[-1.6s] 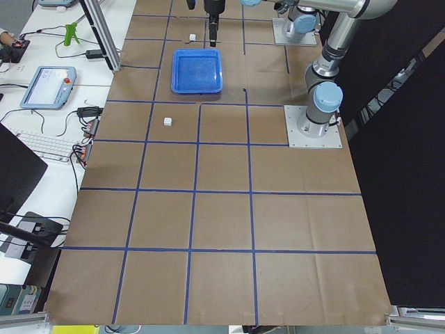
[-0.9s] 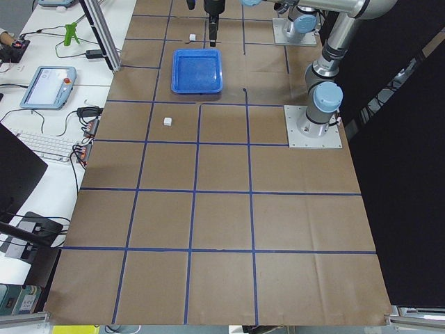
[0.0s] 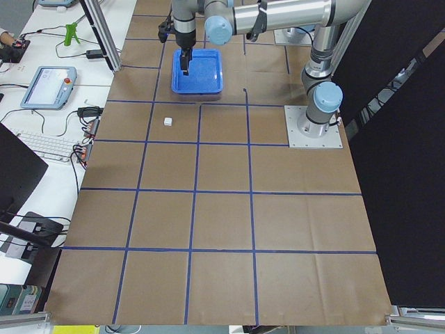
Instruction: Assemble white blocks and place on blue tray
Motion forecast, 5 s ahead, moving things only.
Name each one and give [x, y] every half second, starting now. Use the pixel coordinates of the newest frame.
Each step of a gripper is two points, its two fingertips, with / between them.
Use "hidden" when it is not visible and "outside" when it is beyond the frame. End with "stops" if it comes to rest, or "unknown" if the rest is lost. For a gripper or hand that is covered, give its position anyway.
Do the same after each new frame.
white block: [168, 122] [168, 122] [168, 122] [168, 122] [166, 119] [177, 103] [191, 84] [199, 74] stops
white block: hidden hidden hidden [193, 38] [193, 38] hidden hidden hidden hidden hidden [186, 30]
robot's left gripper: [187, 74]/[190, 60] [165, 111]/[169, 97] [168, 123]/[172, 109] [169, 125]/[172, 115] [166, 121]/[169, 116] [169, 93]/[175, 90] [189, 75]/[195, 74] [197, 76]/[203, 75] [197, 77]/[204, 76] [190, 71]/[206, 70] [198, 55]/[216, 51]
robot's right gripper: outside outside outside [202, 4]/[187, 3] [202, 25]/[188, 24] [203, 36]/[189, 35] [201, 38]/[188, 36] [198, 38]/[188, 37] [194, 38]/[188, 37] [190, 34]/[185, 33] [189, 30]/[184, 29]

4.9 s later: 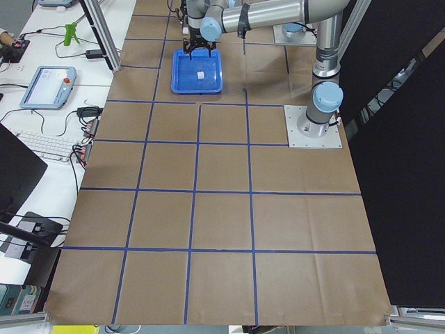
white block: [186, 31] [186, 29] [187, 28] [187, 26] [188, 37] [191, 49] [195, 60] [197, 66] [199, 70] stops
robot's left gripper: [193, 59]/[210, 57] [208, 50]/[226, 43] [212, 51]/[220, 39] [211, 51]/[213, 39] [208, 49]/[209, 35] stops
robot's right gripper: [189, 31]/[183, 30] [191, 30]/[186, 29] [190, 28]/[185, 27] [190, 28]/[185, 27] [192, 39]/[186, 38] [195, 53]/[190, 52] [199, 63]/[193, 62] [202, 68]/[196, 67] stops

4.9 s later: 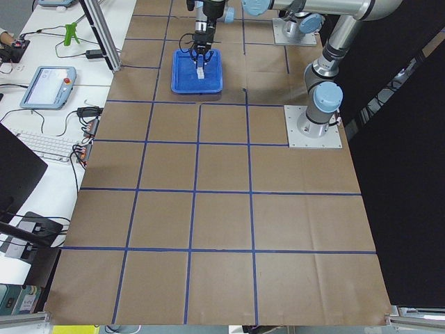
robot's right gripper: [203, 70]/[197, 70] [203, 71]/[197, 70] [203, 71]/[198, 70] [204, 71]/[198, 71] [204, 71]/[199, 71] [205, 71]/[198, 70] [206, 71]/[197, 70] [204, 61]/[189, 58] [200, 35]/[187, 31] [207, 7]/[200, 1] outside

